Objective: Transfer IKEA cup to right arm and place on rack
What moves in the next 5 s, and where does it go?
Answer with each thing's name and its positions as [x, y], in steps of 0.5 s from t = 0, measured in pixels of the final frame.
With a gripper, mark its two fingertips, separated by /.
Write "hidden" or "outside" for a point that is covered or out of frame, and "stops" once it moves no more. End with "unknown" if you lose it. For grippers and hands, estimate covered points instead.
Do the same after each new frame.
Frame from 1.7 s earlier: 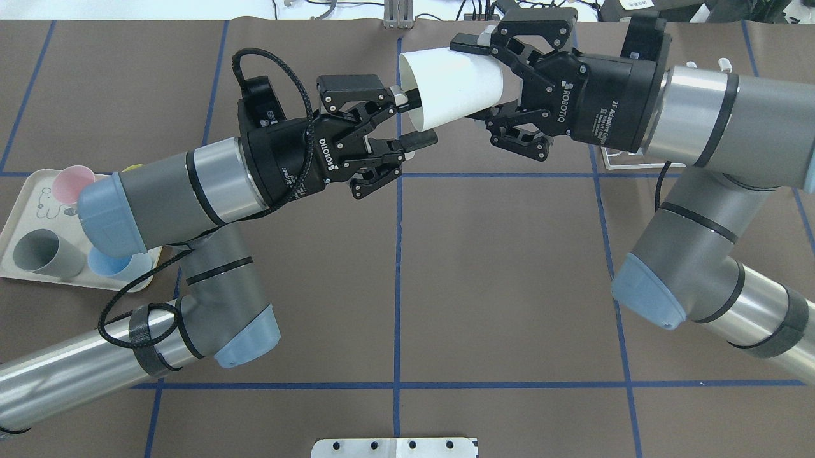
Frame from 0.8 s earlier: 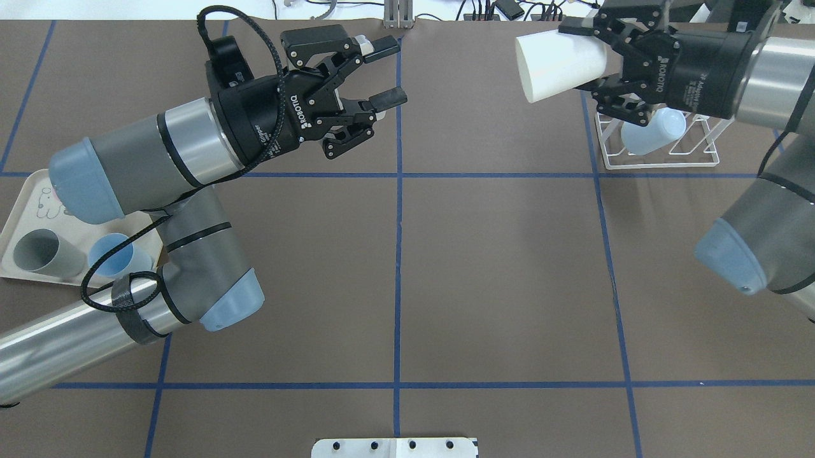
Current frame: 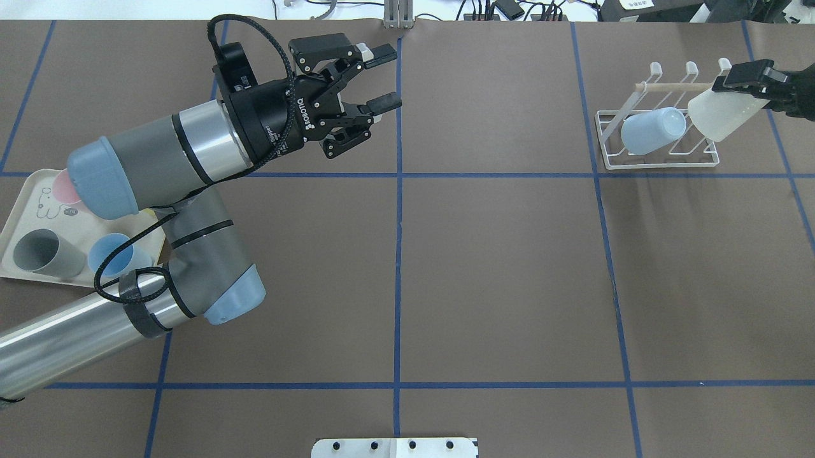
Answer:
white cup: [726, 109] [740, 117] [737, 113] [731, 109] [729, 110] [726, 116] [720, 121] [700, 128] stops
robot's left gripper: [399, 96]/[394, 51] [400, 96]/[396, 52] [402, 97]/[398, 54] [402, 98]/[399, 54] [403, 97]/[399, 53] [403, 98]/[399, 54] [403, 98]/[399, 55] [402, 99]/[399, 55] [382, 85]/[392, 53] [231, 67]/[258, 62] [51, 102]/[79, 115]
robot's right gripper: [716, 82]/[746, 97] [732, 96]/[768, 104] [724, 91]/[760, 98] [717, 85]/[752, 93] [716, 88]/[751, 95] [712, 93]/[747, 101] [706, 101]/[741, 108] [697, 98]/[745, 108] [685, 86]/[733, 95] [683, 83]/[732, 94] [678, 84]/[728, 97]

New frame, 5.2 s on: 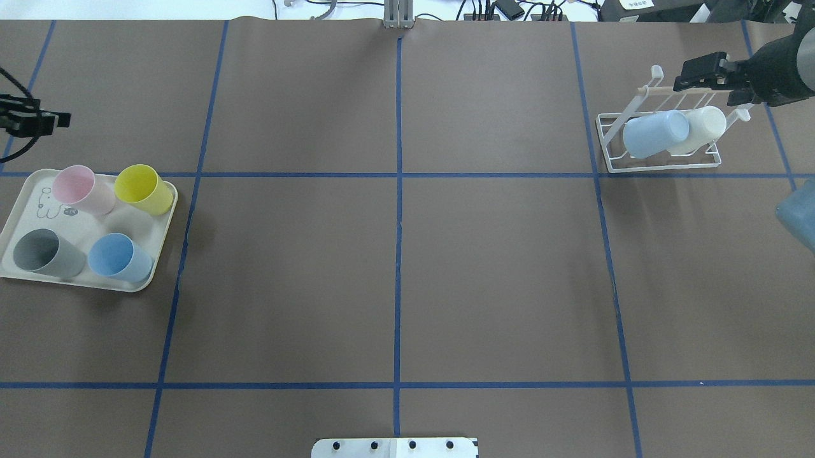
grey cup: [50, 253] [50, 253] [50, 253] [50, 253] [50, 253] [50, 253] [50, 253] [51, 251] [27, 226] [54, 192] [119, 158]
robot's left gripper: [13, 128]/[41, 142] outside/[3, 194] outside outside/[4, 230] outside/[14, 234] outside/[32, 244] [12, 239]/[44, 249] [35, 244]/[36, 244] [4, 219]/[5, 219] [1, 181]/[3, 181] [85, 153]/[86, 153]
robot's right gripper: [676, 86]/[726, 99] [669, 88]/[717, 103] [664, 88]/[712, 104] [663, 89]/[711, 105] [664, 90]/[712, 106] [665, 91]/[713, 107] [665, 92]/[713, 108] [665, 92]/[713, 108] [664, 91]/[712, 107] [663, 89]/[711, 105] [658, 89]/[705, 106]

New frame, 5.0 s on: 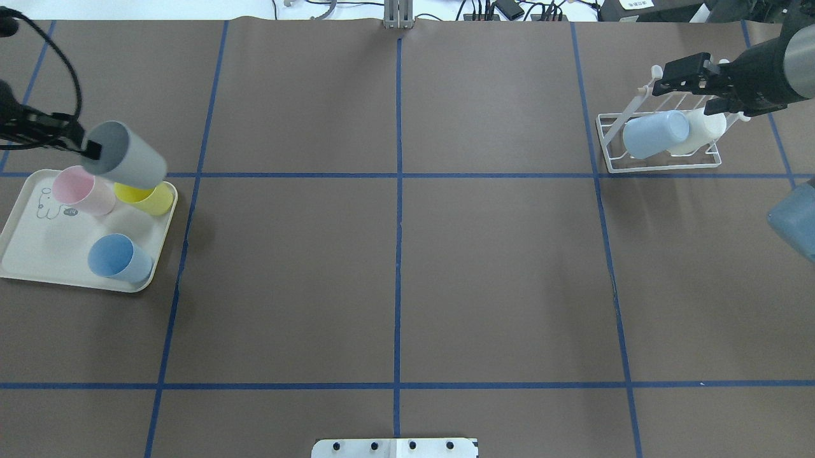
grey cup: [124, 155] [235, 133] [346, 111] [384, 74] [399, 52] [405, 47] [417, 43] [434, 42] [449, 36] [463, 30] [463, 29]
robot's left gripper: [100, 154]/[101, 154] [270, 178]/[271, 178] [349, 136]/[349, 135] [373, 88]/[373, 87] [385, 79]/[385, 77] [387, 78]/[387, 76] [402, 72]/[402, 70] [415, 76]/[415, 75] [429, 69]/[429, 67] [442, 64]/[441, 62] [444, 69]/[443, 56]
robot's right gripper: [656, 89]/[703, 106] [616, 85]/[660, 112] [586, 65]/[621, 110] [557, 41]/[577, 105] [518, 20]/[534, 94] outside/[506, 73] outside/[487, 72] outside/[483, 69] outside/[480, 70] outside/[478, 71] outside/[469, 57]

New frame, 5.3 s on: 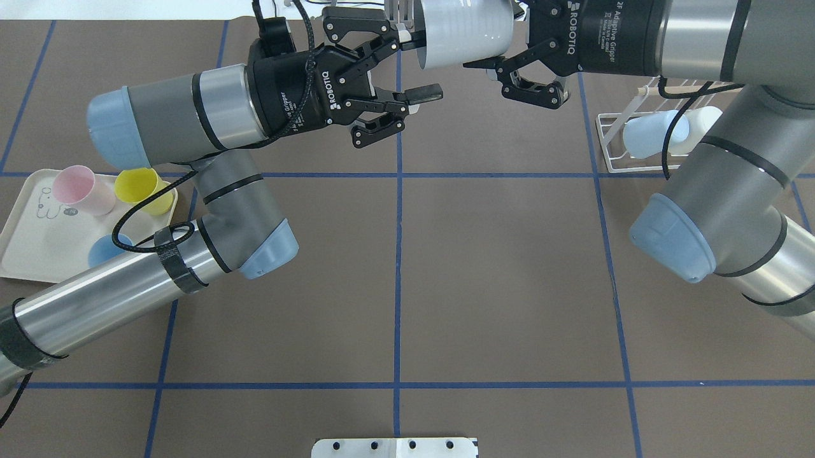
grey cup: [463, 28] [531, 26] [614, 33] [728, 56] [776, 75] [783, 92] [777, 106] [773, 111] [768, 111] [763, 108] [761, 101]
robot's left gripper: [443, 79]/[440, 46] [430, 82]/[425, 26] [425, 77]/[422, 24] stops
robot's right gripper: outside/[468, 58] outside/[502, 48] outside/[631, 38] [719, 25]/[751, 44] [774, 50]/[814, 57] [771, 70]/[811, 76] [764, 84]/[803, 90] [758, 91]/[797, 95] [754, 94]/[793, 99] [747, 88]/[787, 92] [746, 81]/[785, 84]

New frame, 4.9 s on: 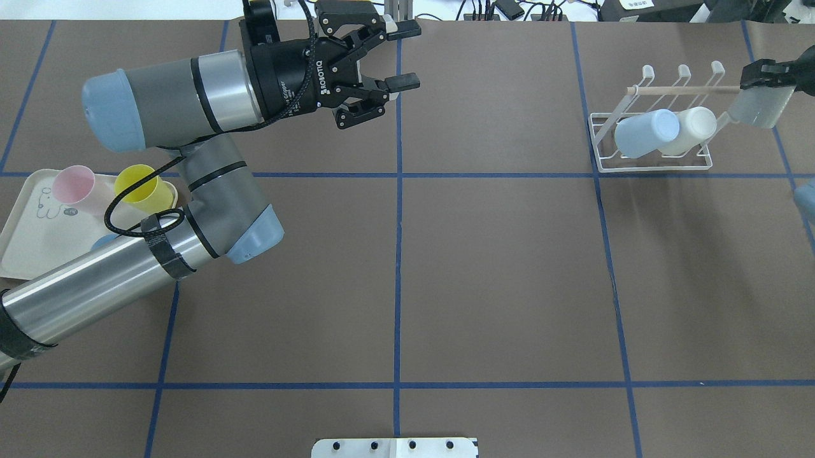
grey cup: [760, 102] [764, 98] [766, 93] [758, 96] [749, 103] [741, 110] [735, 117] [728, 124] stops
robot's left gripper: [419, 77]/[419, 29] [419, 77]/[420, 29] [420, 77]/[420, 28] [420, 77]/[421, 28] [420, 77]/[420, 29] [419, 77]/[420, 28] [418, 78]/[418, 30] [375, 63]/[385, 25] [197, 31]/[210, 12] [57, 47]/[81, 52] [28, 81]/[56, 87]
robot's right gripper: [745, 82]/[785, 85] [748, 78]/[788, 81] [750, 72]/[791, 76] [743, 74]/[783, 79] [734, 81]/[774, 85] [729, 88]/[768, 91] [724, 89]/[775, 93] [717, 84]/[772, 88] [704, 86]/[759, 90] [702, 94]/[758, 99] [702, 99]/[758, 104]

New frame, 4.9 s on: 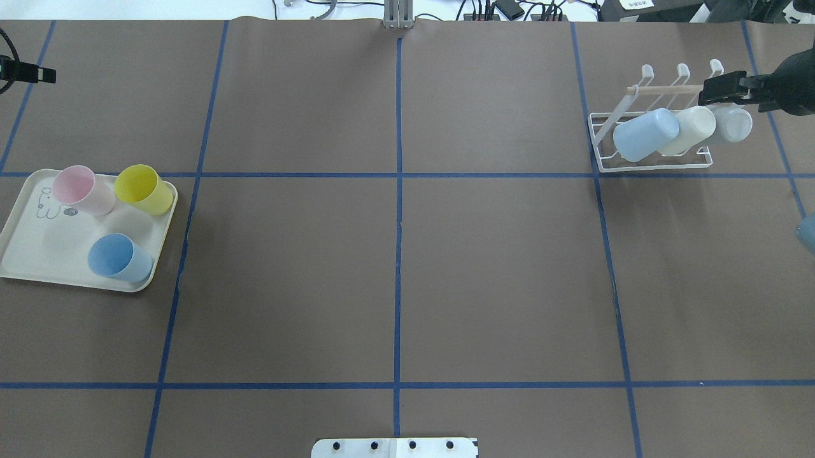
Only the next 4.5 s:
pink cup: [84, 190] [84, 190] [84, 190] [84, 190] [84, 190] [82, 188] [76, 162] [65, 99] [190, 101] [307, 106]
robot's left gripper: [30, 74]/[57, 80] [30, 103]/[60, 108] [44, 127]/[74, 132] [47, 157]/[79, 163] [52, 178]/[82, 184] [69, 187]/[75, 189] [39, 164]/[41, 164] [44, 99]/[46, 100] [191, 107]/[192, 107] [304, 105]/[305, 104]
robot's right gripper: [702, 99]/[758, 104] [698, 101]/[753, 106] [695, 103]/[750, 107] [694, 103]/[748, 108] [694, 104]/[748, 109] [697, 107]/[752, 112] [695, 109]/[750, 114] [678, 107]/[731, 112] [565, 103]/[613, 123] [477, 77]/[512, 124]

